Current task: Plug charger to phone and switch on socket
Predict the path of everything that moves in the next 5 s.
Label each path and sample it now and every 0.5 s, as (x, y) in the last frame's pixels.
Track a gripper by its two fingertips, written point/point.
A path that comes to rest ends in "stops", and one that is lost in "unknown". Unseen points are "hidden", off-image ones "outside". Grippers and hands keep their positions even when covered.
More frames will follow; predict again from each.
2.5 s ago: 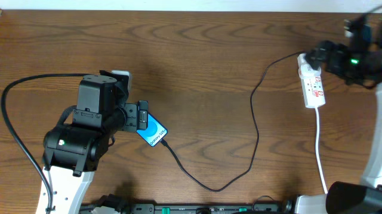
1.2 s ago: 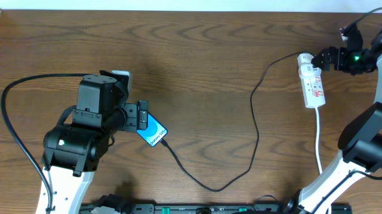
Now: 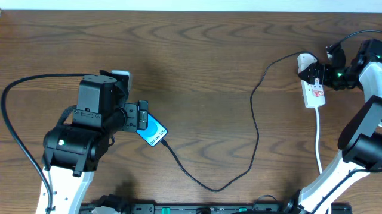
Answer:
robot's right gripper: (300, 75)/(321, 79) (299, 72)/(320, 75) (298, 71)/(319, 74) (298, 71)/(318, 75) (296, 73)/(317, 77) (296, 73)/(316, 77) (295, 73)/(316, 78) (295, 73)/(315, 78) (303, 76)/(324, 86) (338, 54)/(370, 66) (344, 51)/(378, 64)

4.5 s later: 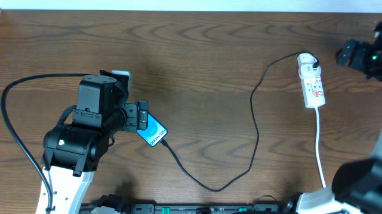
robot's left gripper: (115, 101)/(147, 107) (115, 101)/(147, 107) (115, 101)/(147, 107) (115, 101)/(147, 107) (110, 115)/(143, 121) (112, 119)/(143, 125) (104, 110)/(136, 115) (102, 107)/(134, 112) (95, 113)/(128, 116) (99, 117)/(131, 119) (104, 122)/(134, 124)
robot's right gripper: (338, 54)/(370, 66) (344, 51)/(378, 64) stops

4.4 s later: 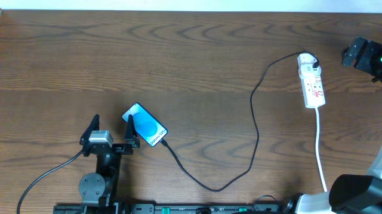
robot's left gripper: (98, 116)/(130, 118) (104, 122)/(134, 124) stops
robot's right gripper: (345, 52)/(379, 64) (345, 52)/(379, 64) (345, 52)/(379, 64) (345, 52)/(379, 64) (345, 52)/(379, 64) (345, 52)/(379, 64) (350, 54)/outside (361, 54)/outside (372, 34)/outside (341, 60)/(377, 70) (302, 78)/(336, 81)

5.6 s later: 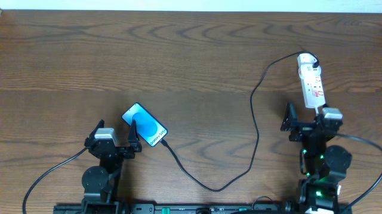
robot's right gripper: (289, 103)/(322, 104) (284, 114)/(315, 115) (283, 121)/(314, 123) stops

